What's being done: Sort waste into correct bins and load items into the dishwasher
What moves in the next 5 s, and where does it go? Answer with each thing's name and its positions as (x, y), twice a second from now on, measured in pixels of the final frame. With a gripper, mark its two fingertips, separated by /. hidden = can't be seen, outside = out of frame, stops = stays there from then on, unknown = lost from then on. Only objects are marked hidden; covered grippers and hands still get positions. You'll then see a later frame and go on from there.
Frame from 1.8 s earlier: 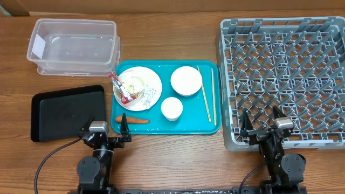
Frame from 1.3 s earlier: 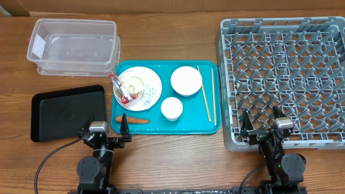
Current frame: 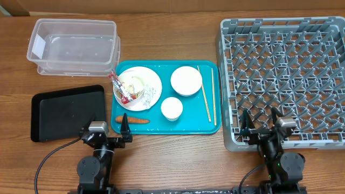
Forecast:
red and silver wrapper: (121, 87) (121, 87) (121, 87) (121, 87) (121, 87) (121, 77) (103, 37) hidden (84, 57) stops
robot's left gripper: (97, 114)/(125, 114) (97, 119)/(125, 119) (97, 119)/(126, 116) (99, 97)/(127, 93) (113, 88)/(132, 80) (125, 89)/(126, 89) (103, 48)/(103, 48) (87, 50)/(96, 46) (110, 63)/(126, 59) (131, 91)/(146, 88) (141, 91)/(141, 91)
robot's right gripper: (245, 111)/(272, 108) (249, 103)/(278, 102) (250, 101)/(279, 103) (248, 104)/(277, 105) (248, 104)/(277, 106) (248, 105)/(277, 107) stops

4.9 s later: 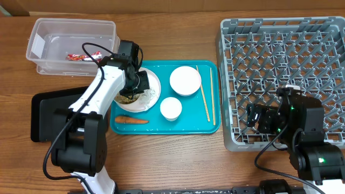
robot's left gripper: (141, 90)/(141, 90) (139, 81)/(139, 81) (138, 81)/(138, 81) (139, 85)/(139, 85) (138, 88)/(140, 87) (126, 97)/(136, 93) (127, 101)/(133, 98) (128, 96)/(128, 96) (111, 57)/(111, 57) (87, 47)/(94, 42) (116, 72)/(126, 67)

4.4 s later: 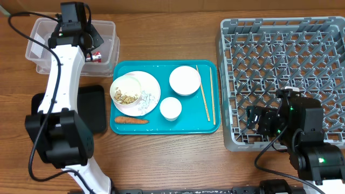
robot's left gripper: (87, 45)/(93, 41) (109, 68)/(119, 62) (140, 106)/(152, 104) (139, 112)/(150, 109) (144, 108)/(144, 108) (139, 104)/(151, 101) (140, 101)/(152, 98) (146, 102)/(147, 102) (146, 90)/(146, 90) (124, 61)/(124, 61) (91, 36)/(92, 36)

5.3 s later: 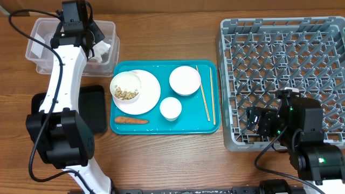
white bowl: (126, 87) (126, 87) (126, 88) (126, 89) (126, 91) (115, 95) (104, 99) (98, 99) (91, 99) (88, 99) (88, 95)
rice and peanut scraps: (126, 94) (126, 94) (126, 95) (127, 96) (127, 98) (116, 101) (105, 104) (96, 108) (87, 112) (82, 115) (83, 116)
robot's left gripper: (85, 40)/(95, 33) (127, 76)/(139, 72) (136, 90)/(148, 87) (139, 89)/(148, 87) (142, 90)/(142, 90) (137, 93)/(137, 93) (118, 90)/(118, 90) (101, 88)/(102, 88) (89, 90)/(89, 90) (82, 88)/(82, 88) (81, 87)/(81, 87)

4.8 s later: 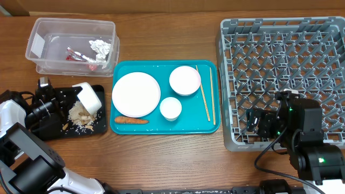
white bowl: (88, 98) (88, 92) (88, 91) (87, 93) (89, 94) (101, 90) (128, 92) stops
white cup: (171, 109) (171, 109) (171, 109) (171, 109) (171, 109) (171, 109) (171, 109) (171, 109) (171, 109) (171, 109) (177, 97)
robot's left gripper: (82, 88)/(82, 87) (79, 82)/(79, 82) (78, 81)/(78, 81) (75, 81)/(75, 81) (75, 81)/(75, 81) (85, 80)/(85, 80) (137, 86)/(137, 86) (147, 90)/(148, 90) (142, 83)/(150, 82) (156, 94)/(168, 95) (159, 108)/(159, 108)
robot's right gripper: (247, 113)/(276, 116) (247, 113)/(276, 116) (247, 114)/(276, 116) (247, 114)/(276, 116) (247, 114)/(276, 116) (247, 114)/(276, 116) (247, 114)/(276, 116) (247, 114)/(276, 116) (247, 106)/(275, 108) (244, 106)/(271, 109) (244, 106)/(271, 109)

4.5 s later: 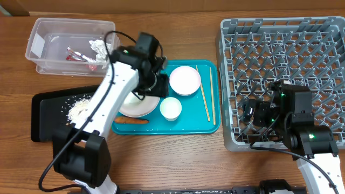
white cup: (171, 109) (177, 97) (183, 84) (189, 72) (201, 76) (213, 79) (225, 82) (227, 78) (228, 76) stops
robot's left gripper: (156, 94)/(168, 95) (159, 108)/(159, 108) (171, 91)/(171, 91) (180, 76)/(180, 76) (201, 85)/(201, 85) (209, 82)/(209, 82) (214, 83)/(214, 83) (216, 78)/(216, 78) (216, 78)/(216, 78) (215, 78)/(217, 76) (195, 83)/(200, 78)
robot's right gripper: (244, 106)/(271, 109) (244, 106)/(271, 109) (267, 87)/(296, 96) (227, 88)/(231, 71) (228, 91)/(226, 75) (228, 91)/(226, 77) (227, 90)/(227, 77) (227, 89)/(227, 77) (227, 88)/(227, 76) (227, 87)/(227, 76) (226, 82)/(231, 77)

